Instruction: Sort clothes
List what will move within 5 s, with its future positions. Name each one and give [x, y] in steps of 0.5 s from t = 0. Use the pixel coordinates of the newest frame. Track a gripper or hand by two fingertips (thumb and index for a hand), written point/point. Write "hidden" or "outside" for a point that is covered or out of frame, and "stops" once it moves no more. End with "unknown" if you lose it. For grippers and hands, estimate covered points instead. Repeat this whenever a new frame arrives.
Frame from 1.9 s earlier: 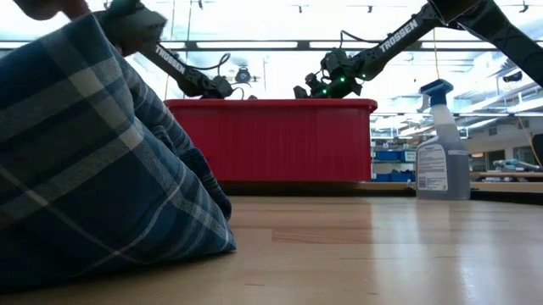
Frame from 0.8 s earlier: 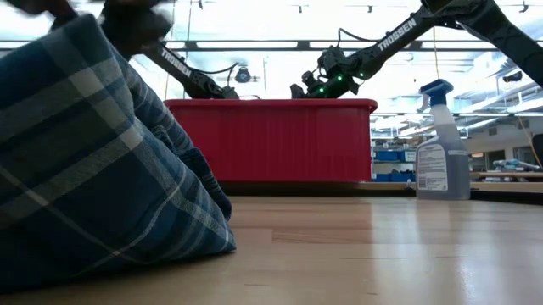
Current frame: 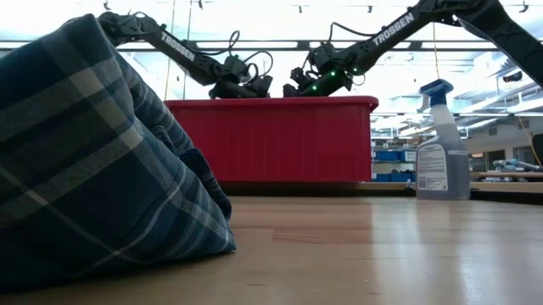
gray garment: hidden hidden hidden hidden [277, 119] [278, 78] [248, 45] [212, 17] [153, 18] [115, 49] [87, 50]
robot's left gripper: [284, 118]/[285, 117] [287, 109]/[287, 109] [281, 112]/[282, 109] [259, 128]/[265, 117] [268, 123]/[272, 111] [243, 60]/[245, 48] [210, 39]/[215, 28] outside outside outside outside
robot's right gripper: [272, 113]/[283, 117] [282, 125]/[294, 126] [291, 127]/[292, 128] [290, 125]/[291, 126] [280, 103]/[281, 103] [277, 55]/[278, 56] outside outside outside outside outside

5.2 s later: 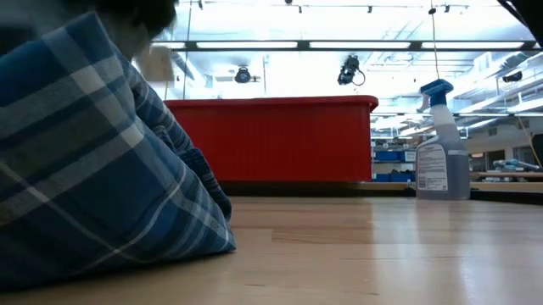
gray garment: [76, 51] [85, 59] [102, 59] [105, 63] stops
human hand: outside outside outside outside outside outside outside outside outside [72, 15]/[100, 22] [119, 25]/[180, 17]
robot's left gripper: outside outside outside outside outside [248, 36]/[253, 27] [266, 75]/[271, 66] [251, 78]/[257, 69] [265, 128]/[271, 119] [256, 151]/[264, 144] [247, 170]/[261, 160]
robot's right gripper: outside outside/[3, 46] [161, 8]/[148, 24] outside outside [279, 31]/[292, 45] [294, 53]/[306, 64] [284, 55]/[297, 66] [280, 92]/[293, 103] stops

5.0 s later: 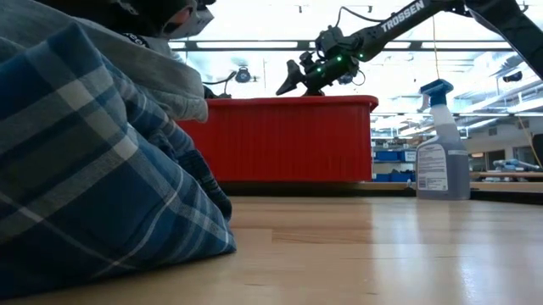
human hand: [119, 25]/[180, 17] [93, 20]/[161, 20] outside outside [140, 17]/[176, 19] [98, 27]/[170, 58] [95, 26]/[142, 42] [112, 30]/[186, 52] outside [98, 27]/[143, 41] [83, 27]/[168, 53]
robot's left gripper: [247, 170]/[261, 160] [257, 158]/[258, 157] [267, 129]/[267, 128] [286, 109]/[286, 109] [277, 128]/[277, 127] [277, 154]/[278, 153] [267, 142]/[276, 134] [279, 149]/[284, 141] [287, 119]/[291, 112] [263, 137]/[270, 134] [257, 165]/[270, 158]
robot's right gripper: [277, 92]/[289, 104] [278, 94]/[290, 105] [285, 99]/[298, 110] [285, 109]/[299, 115] [291, 116]/[308, 123] [289, 110]/[305, 118] [288, 109]/[304, 118] [281, 106]/[297, 116] [286, 112]/[302, 121] [298, 105]/[314, 114] [293, 103]/[308, 113]

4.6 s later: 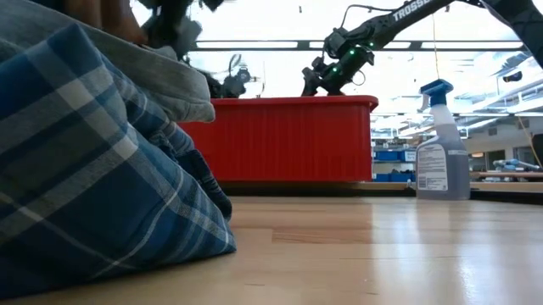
black garment: hidden hidden hidden hidden hidden hidden hidden hidden [305, 112] [300, 95] [301, 85]
human hand: [98, 27]/[143, 41] [80, 27]/[175, 56] [62, 27]/[206, 71] [66, 26]/[216, 66] [98, 24]/[197, 39] outside outside outside outside outside outside
robot's left gripper: [262, 148]/[270, 143] [256, 166]/[269, 160] [255, 168]/[268, 162] [261, 171]/[268, 168] [264, 147]/[264, 147] [280, 125]/[280, 125] [291, 125]/[291, 125] [298, 118]/[298, 118] [300, 99]/[300, 99] [292, 71]/[292, 71] [296, 64]/[296, 64]
robot's right gripper: [296, 104]/[312, 113] [293, 103]/[308, 113] [293, 103]/[308, 113] [293, 103]/[308, 113] [297, 103]/[312, 113] [303, 105]/[316, 111] [304, 105]/[313, 106] [297, 98]/[305, 104] [305, 87]/[311, 89] [318, 57]/[323, 67] [310, 75]/[315, 83]

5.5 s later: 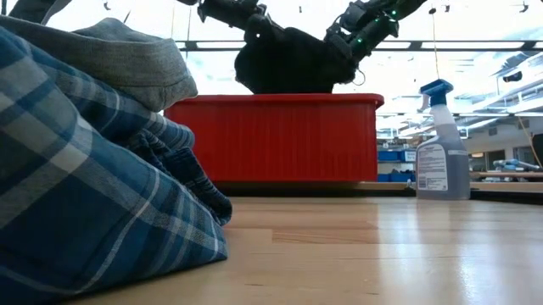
gray garment: [109, 64] [109, 64] [109, 64] [109, 64] [109, 64] [109, 64] [109, 64] [111, 69] [120, 91] [113, 104] [114, 114]
black garment: [294, 68] [282, 47] [270, 25] [253, 13] [233, 3] [153, 3] [72, 4] [71, 7] [85, 34] [88, 41] [91, 50]
robot's left gripper: [288, 40]/[288, 41] [279, 28]/[279, 28] outside outside outside outside outside outside outside outside [34, 84]/outside
robot's right gripper: [313, 79]/[317, 86] [303, 59]/[303, 60] [290, 8]/[290, 11] outside outside outside outside outside outside [119, 24]/[132, 56] [139, 14]/[177, 105]

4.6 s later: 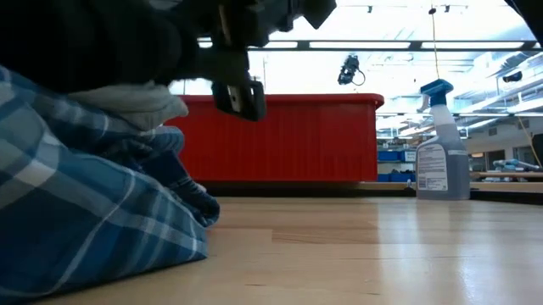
gray garment: [112, 107] [115, 115] [119, 122] stops
black garment: [89, 42] [92, 53] [98, 59] stops
robot's left gripper: outside [40, 89]/outside [31, 61]/outside [137, 5]/outside [173, 15]/[183, 8] [223, 64]/[232, 59] [232, 73]/[240, 65] [232, 68]/[241, 59] [242, 75]/[248, 64] [250, 91]/[256, 80] [267, 119]/[274, 112]
robot's right gripper: [131, 31]/[148, 73] [151, 24]/[190, 113] [233, 38]/[257, 89] [235, 22]/[250, 54] [248, 41]/[258, 64] [267, 46]/[272, 63] [275, 50]/[279, 66] [268, 36]/[272, 53] [251, 29]/[258, 45] [267, 46]/[275, 58] [282, 92]/[288, 103]

